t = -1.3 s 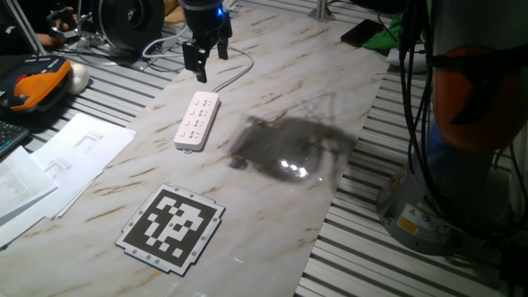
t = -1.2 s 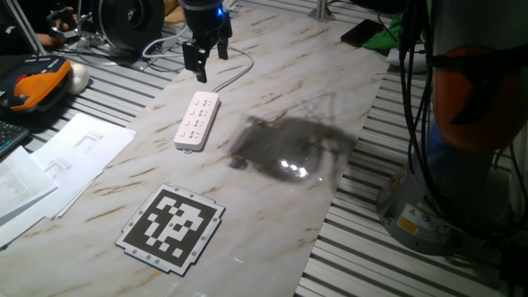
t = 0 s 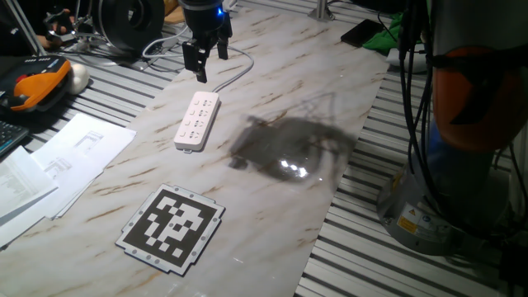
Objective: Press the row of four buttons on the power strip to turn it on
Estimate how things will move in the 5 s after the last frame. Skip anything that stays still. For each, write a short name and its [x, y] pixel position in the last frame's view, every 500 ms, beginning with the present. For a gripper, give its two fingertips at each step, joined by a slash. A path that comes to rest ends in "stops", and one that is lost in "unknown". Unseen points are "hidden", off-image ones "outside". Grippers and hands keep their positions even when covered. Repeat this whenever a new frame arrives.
gripper: [204, 80]/[223, 58] [204, 80]/[223, 58] [203, 80]/[223, 58] [203, 80]/[223, 58] [203, 80]/[223, 58] [203, 80]/[223, 58] [209, 81]/[220, 61] [214, 77]/[217, 69] [216, 73]/[216, 73] stops

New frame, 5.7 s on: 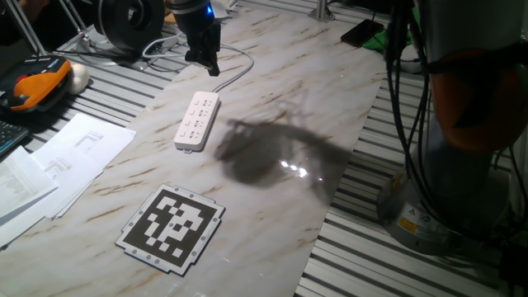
gripper: [215, 73]/[215, 73] [216, 73]/[216, 73] [216, 73]/[216, 73] [216, 73]/[216, 73] [216, 73]/[216, 73] [213, 74]/[213, 74] [196, 87]/[196, 87] [187, 103]/[187, 103] [188, 109]/[188, 109] [185, 113]/[192, 107] [178, 117]/[196, 105]

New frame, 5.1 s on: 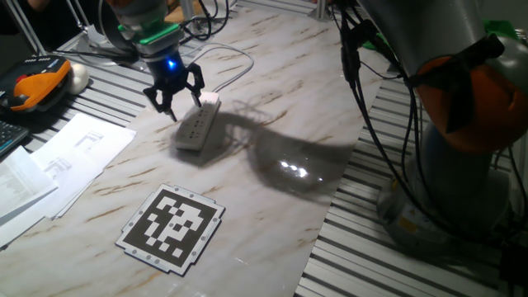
gripper: [175, 119]/[196, 106] [177, 120]/[202, 109] [173, 123]/[205, 113] [178, 127]/[210, 118] [181, 131]/[212, 123] [183, 131]/[214, 123] [183, 133]/[214, 125] [182, 134]/[213, 126] [181, 129]/[213, 120] [179, 120]/[211, 111] [177, 118]/[208, 109]

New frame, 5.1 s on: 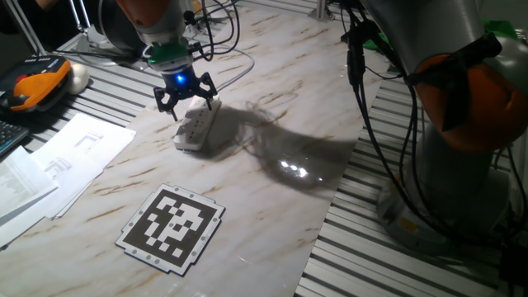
gripper: [176, 118]/[208, 109] [174, 117]/[206, 107] [173, 113]/[205, 105] [169, 107]/[202, 100] [170, 106]/[203, 99] [169, 108]/[200, 100] [173, 106]/[205, 97] [181, 107]/[212, 99] [183, 113]/[214, 105] [187, 119]/[218, 111] [188, 122]/[219, 115]

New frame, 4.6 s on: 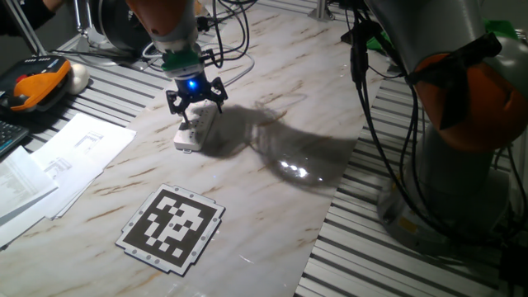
gripper: [187, 119]/[218, 112] [188, 123]/[219, 115] [188, 117]/[218, 109] [187, 107]/[217, 98] [191, 107]/[221, 99] [192, 108]/[222, 100] [193, 112]/[222, 104] [193, 113]/[223, 105] [190, 104]/[220, 95] [194, 102]/[223, 93] [196, 103]/[225, 94]

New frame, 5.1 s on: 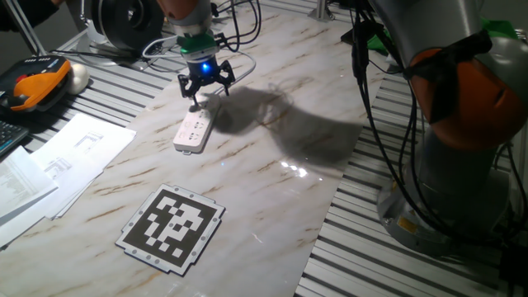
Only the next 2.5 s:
gripper: [196, 103]/[225, 94] [198, 103]/[227, 95] [198, 105]/[226, 96] [189, 105]/[218, 95] [184, 98]/[210, 89] [184, 103]/[197, 97]

